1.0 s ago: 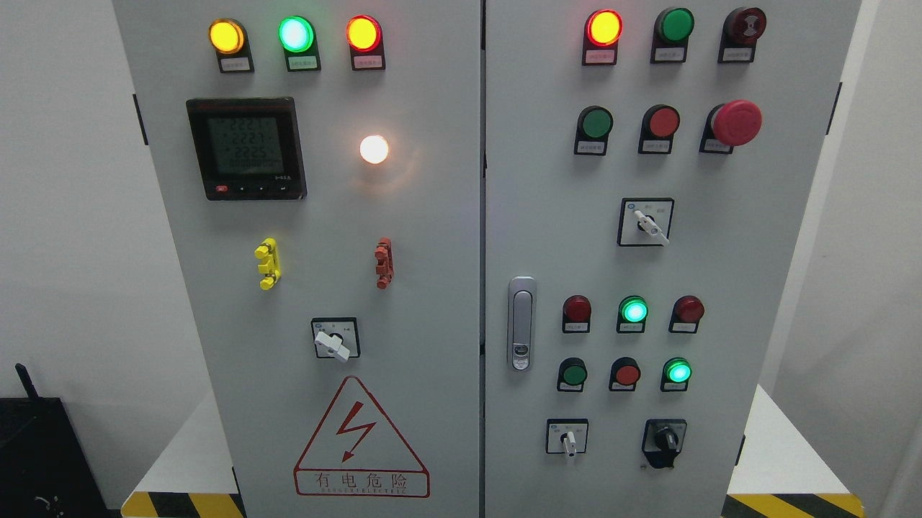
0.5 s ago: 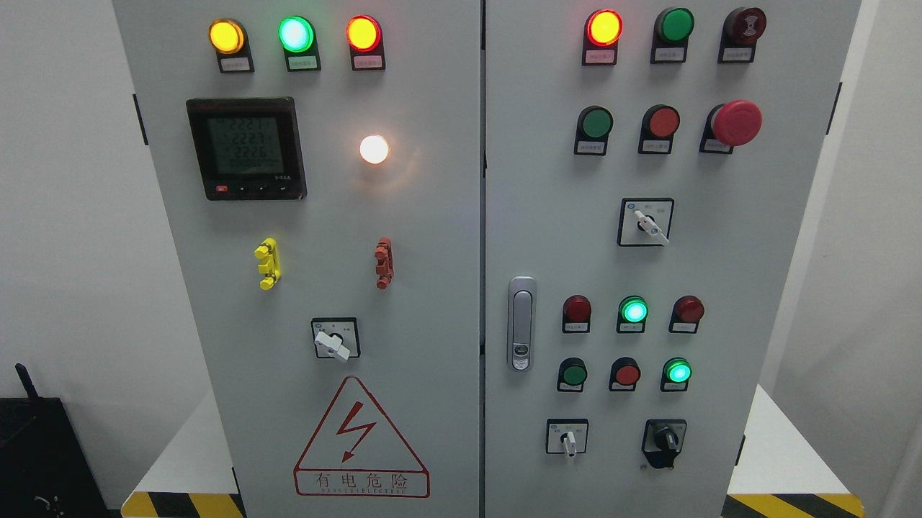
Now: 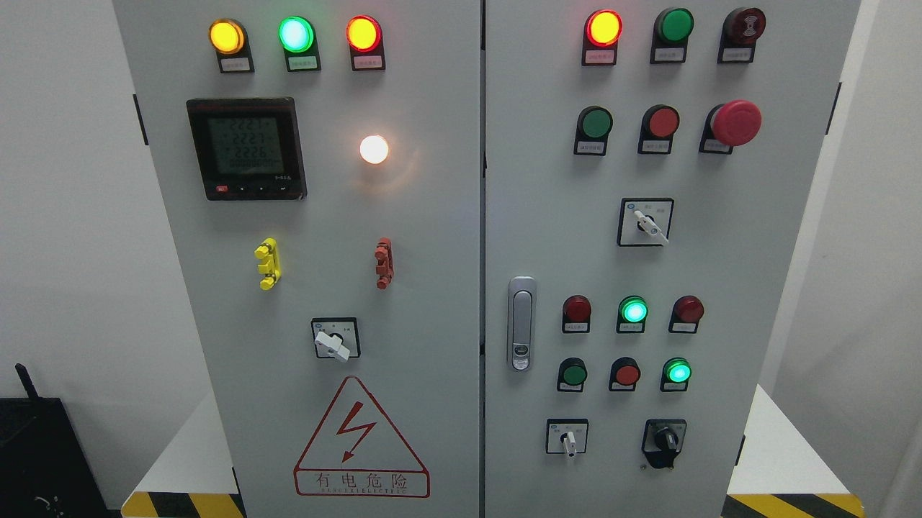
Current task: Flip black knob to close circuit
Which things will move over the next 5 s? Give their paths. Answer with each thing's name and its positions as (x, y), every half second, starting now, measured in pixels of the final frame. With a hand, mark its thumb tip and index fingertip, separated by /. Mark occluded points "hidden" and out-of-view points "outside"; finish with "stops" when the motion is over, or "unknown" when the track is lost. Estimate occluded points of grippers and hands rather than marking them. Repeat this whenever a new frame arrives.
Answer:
right robot hand: outside outside outside outside outside (673, 515)/(735, 498) (664, 504)/(726, 488) (651, 485)/(711, 473) (641, 470)/(700, 460) (646, 465)/(704, 458) (653, 463)/(711, 457)

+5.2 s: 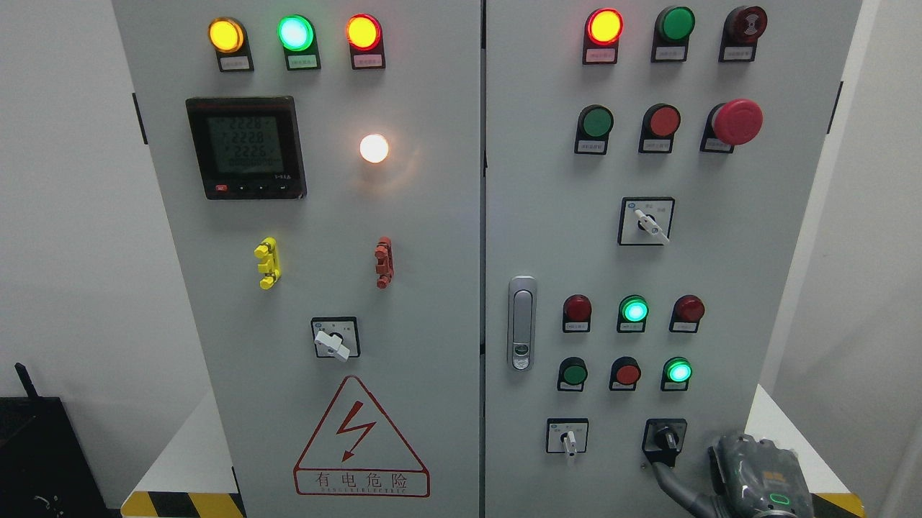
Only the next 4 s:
right robot hand: (657, 463)/(715, 456) (660, 460)/(719, 453) (667, 462)/(725, 453) (667, 461)/(724, 454) (660, 469)/(717, 464) (645, 492)/(700, 489) outside outside outside

